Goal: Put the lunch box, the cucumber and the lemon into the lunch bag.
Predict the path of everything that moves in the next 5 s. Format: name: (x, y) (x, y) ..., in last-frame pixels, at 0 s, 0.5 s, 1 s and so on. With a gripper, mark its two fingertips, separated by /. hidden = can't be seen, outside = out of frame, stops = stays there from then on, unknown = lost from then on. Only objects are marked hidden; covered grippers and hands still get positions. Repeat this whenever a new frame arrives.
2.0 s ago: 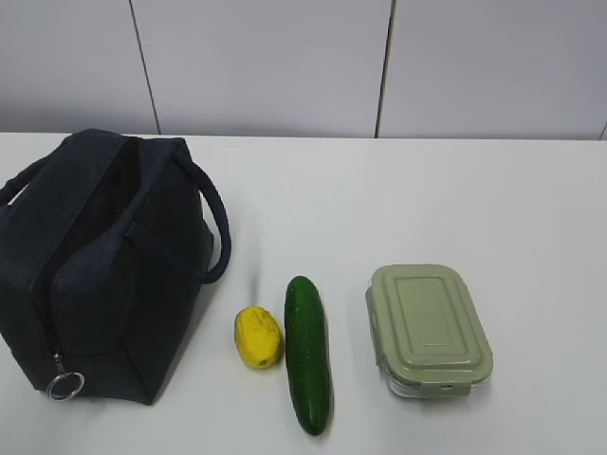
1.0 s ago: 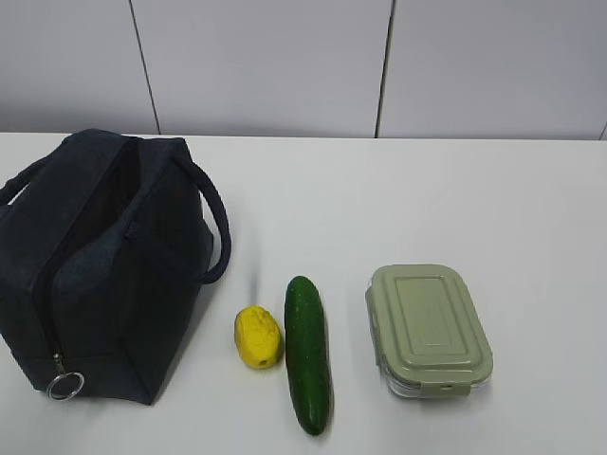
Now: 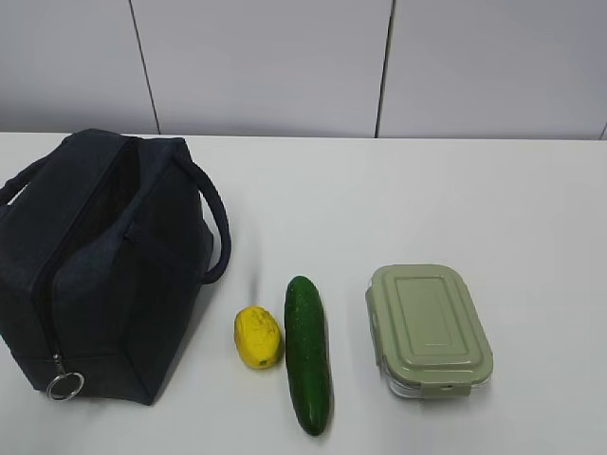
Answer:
robot's right gripper: outside outside outside (541, 325)/(577, 320) (532, 287)/(557, 298) (511, 277)/(538, 298) (489, 289)/(512, 311) (473, 309)/(492, 331) (461, 315)/(478, 336) (456, 311)/(471, 332) (442, 317)/(456, 335)

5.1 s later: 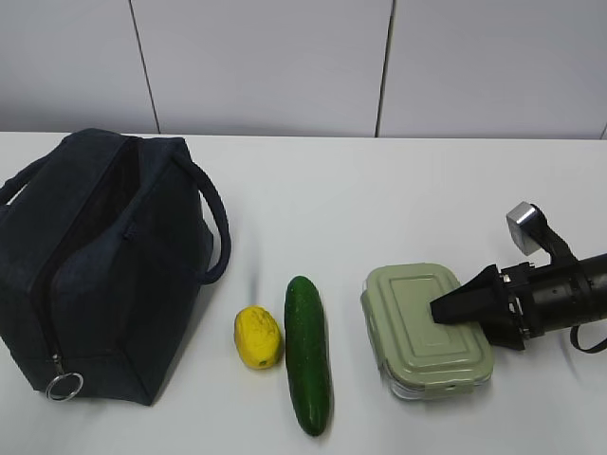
dark navy lunch bag: (106, 267) (106, 267) (106, 267) (106, 267) (106, 267) (106, 267) (104, 268) (97, 248) (94, 247) (93, 250) (101, 246)
green-lidded lunch box: (427, 330) (423, 334) (418, 339) (418, 339) (418, 339) (418, 339) (417, 339) (420, 328) (407, 322) (407, 271) (366, 233)
robot's left gripper: outside outside outside outside outside outside/(22, 240) (12, 252)/(18, 253) (11, 223)/(13, 223) (8, 225)/(9, 226) stops
robot's right gripper: (441, 317)/(455, 335) (441, 319)/(453, 334) (442, 319)/(451, 331) (442, 319)/(451, 331) (442, 319)/(451, 331) (442, 319)/(450, 331) (442, 318)/(450, 331) (444, 307)/(454, 320) (426, 303)/(437, 317) (431, 255)/(443, 269) (410, 194)/(422, 208)

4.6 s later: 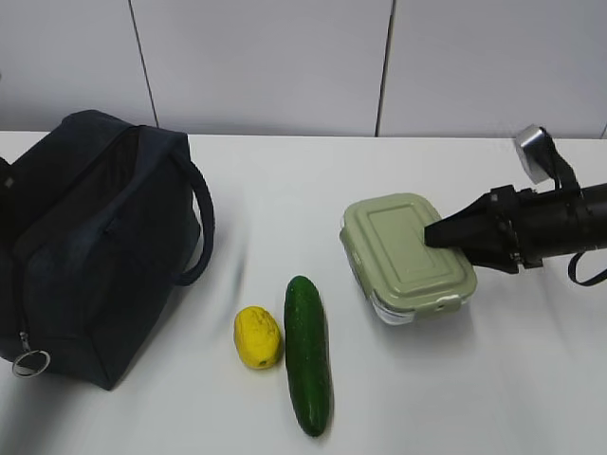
dark navy lunch bag: (93, 250) (103, 244) (113, 238) (123, 232) (123, 230) (113, 234) (119, 239) (124, 243) (130, 248) (129, 255) (125, 264)
green-lidded lunch box: (408, 258) (356, 226) (304, 195) (251, 163) (254, 179) (234, 227) (214, 222) (193, 214) (172, 205) (152, 238) (140, 267)
robot's left gripper: (5, 226)/(7, 227) (3, 229)/(5, 229) (19, 201)/(20, 202) (64, 191)/(65, 192) (71, 192)/(72, 193) (75, 193)/(76, 193) (88, 196)/(90, 196) (99, 202)/(100, 202) (108, 209)/(109, 210) (111, 210)/(112, 211) (126, 210)/(127, 210)
robot's right gripper: (432, 239)/(444, 253) (391, 184)/(403, 200) (301, 137)/(315, 155) (284, 131)/(298, 150) (287, 146)/(301, 162) (264, 193)/(279, 207) (240, 190)/(255, 205) (220, 160)/(239, 175) (196, 156)/(220, 170) (169, 203)/(195, 214) (145, 215)/(171, 224)

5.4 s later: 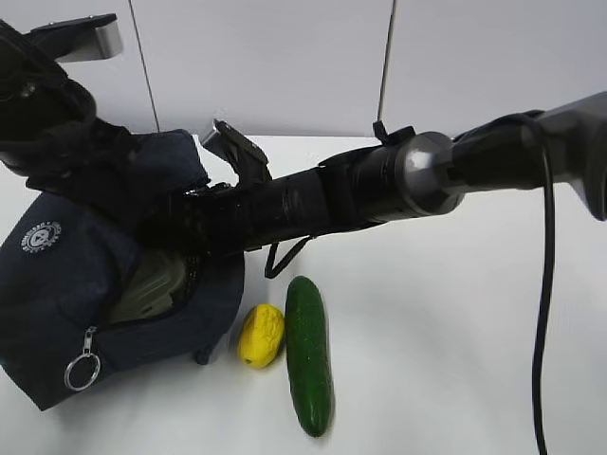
green cucumber: (307, 355) (307, 355) (307, 355) (307, 355) (307, 355) (307, 355) (307, 355) (308, 356) (309, 357) (316, 353) (309, 320)
robot's left gripper: (131, 215)/(132, 215) (139, 220)/(140, 220) (139, 221)/(141, 221) (141, 220)/(142, 220) (136, 221)/(138, 221) (127, 224)/(128, 224) (118, 228)/(119, 228) stops
robot's right gripper: (141, 232)/(168, 240) (142, 233)/(168, 241) (135, 229)/(164, 238) (161, 231)/(188, 237) (245, 209)/(271, 213) (318, 230)/(349, 228) (293, 278)/(327, 274) (286, 289)/(320, 289) (284, 289)/(318, 291) (288, 303)/(316, 305) (290, 256)/(316, 255)

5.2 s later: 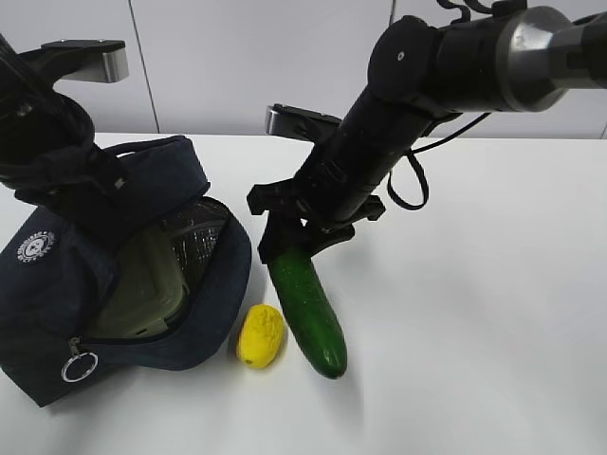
green cucumber: (304, 306) (231, 284) (178, 274) (180, 272) (169, 267) (144, 281) (119, 294) stops
robot's right gripper: (273, 253)/(298, 253) (201, 218)/(225, 225) (171, 199)/(190, 214) (178, 199)/(197, 212) (168, 199)/(188, 211) (139, 199)/(174, 221) (155, 207)/(188, 231) (208, 216)/(243, 231) (269, 259)/(310, 262) (241, 312)/(290, 311) (249, 299)/(299, 303)

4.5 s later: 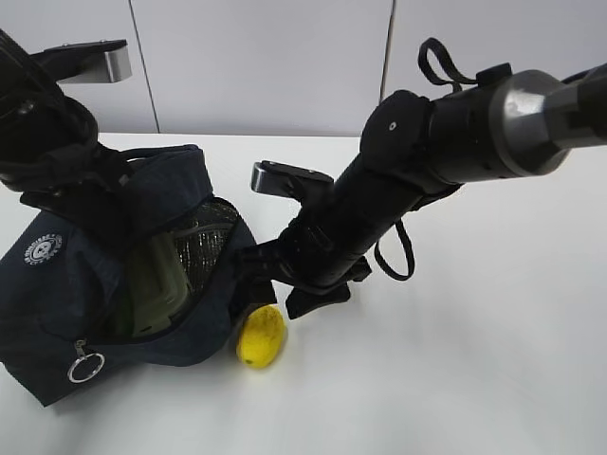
yellow lemon: (261, 336) (261, 336) (261, 336) (268, 322) (275, 308) (248, 264) (222, 245) (208, 251) (200, 255) stops
robot's right gripper: (240, 310)/(289, 309) (250, 299)/(299, 304) (250, 320)/(299, 329) (246, 327)/(292, 338) (256, 332)/(284, 337) (246, 258)/(273, 260) (212, 225)/(236, 232) (199, 233)/(223, 241) (191, 228)/(228, 237) (219, 221)/(254, 231) (244, 264)/(277, 275)

